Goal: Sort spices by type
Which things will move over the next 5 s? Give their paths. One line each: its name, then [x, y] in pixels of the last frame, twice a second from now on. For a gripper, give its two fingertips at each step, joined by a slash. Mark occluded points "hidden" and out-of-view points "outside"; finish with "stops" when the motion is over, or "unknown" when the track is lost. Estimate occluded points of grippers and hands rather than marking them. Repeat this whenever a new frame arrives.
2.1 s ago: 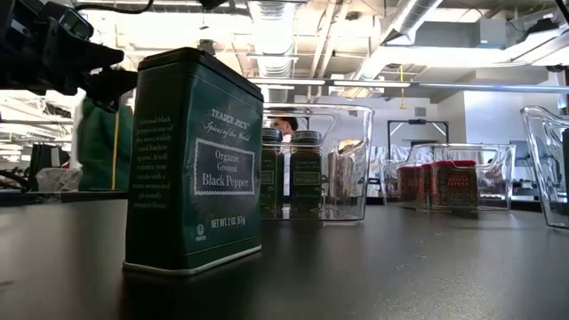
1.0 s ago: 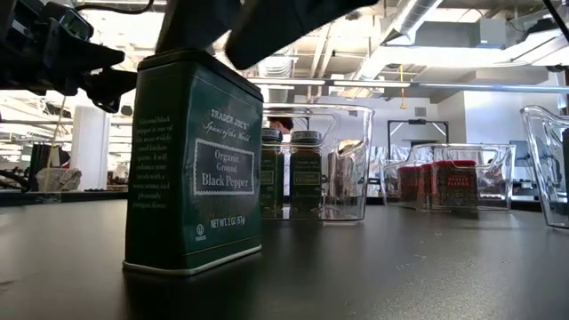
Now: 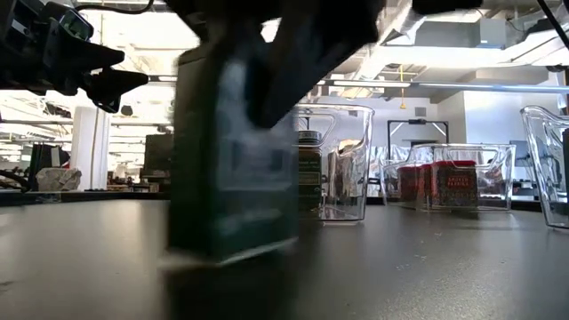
robot's right gripper: [263, 116]/[219, 115] outside outside outside outside outside outside outside outside outside outside/[525, 67]

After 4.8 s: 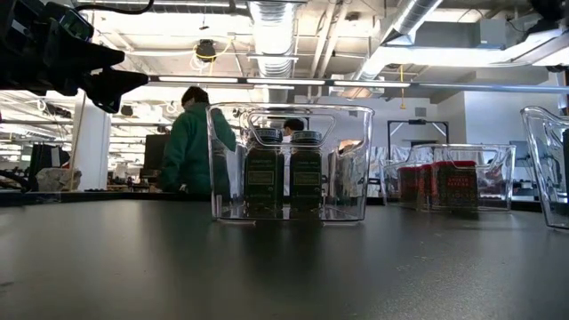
robot's right gripper: outside [506, 5]/[462, 39] [472, 37]/[445, 64] [462, 33]/[444, 59] [471, 64]/[448, 88] [471, 69]/[448, 93] [468, 93]/[446, 114] stops

